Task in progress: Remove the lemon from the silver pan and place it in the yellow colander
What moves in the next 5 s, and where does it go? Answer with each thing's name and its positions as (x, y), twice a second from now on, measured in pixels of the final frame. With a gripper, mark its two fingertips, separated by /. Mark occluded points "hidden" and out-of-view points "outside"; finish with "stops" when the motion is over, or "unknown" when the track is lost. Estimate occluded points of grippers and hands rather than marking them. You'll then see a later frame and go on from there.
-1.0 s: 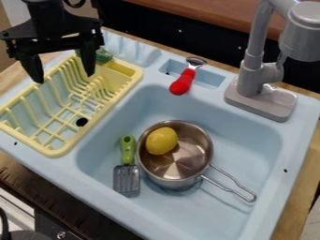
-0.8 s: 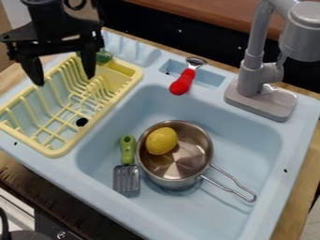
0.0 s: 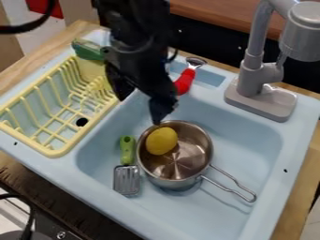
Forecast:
yellow lemon: (162, 141) (162, 141) (162, 141) (165, 142) (177, 150) (171, 148) (169, 149) (164, 151) (152, 135) (107, 113) (82, 110)
black robot gripper: (121, 100)/(156, 124) (133, 111)/(166, 136) (141, 121)/(173, 146) (147, 133)/(178, 157) (150, 143)/(182, 167) (150, 150)/(182, 174) (155, 153)/(177, 170) (152, 152)/(173, 170) (139, 139)/(164, 155) (94, 119)/(123, 133) (69, 117)/(99, 128)

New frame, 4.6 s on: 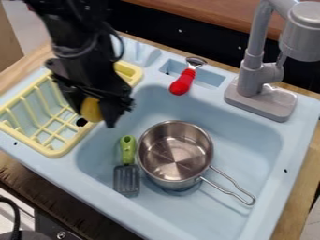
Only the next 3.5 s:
yellow lemon: (94, 108) (79, 110) (65, 112) (51, 114) (46, 118) (42, 123) (40, 126) (40, 126)
black robot gripper: (81, 114)/(110, 127) (66, 117)/(96, 128) (52, 120)/(82, 129) (37, 123)/(68, 130) (30, 123)/(66, 129) (23, 118)/(66, 123) (24, 104)/(70, 108) (39, 99)/(86, 105)

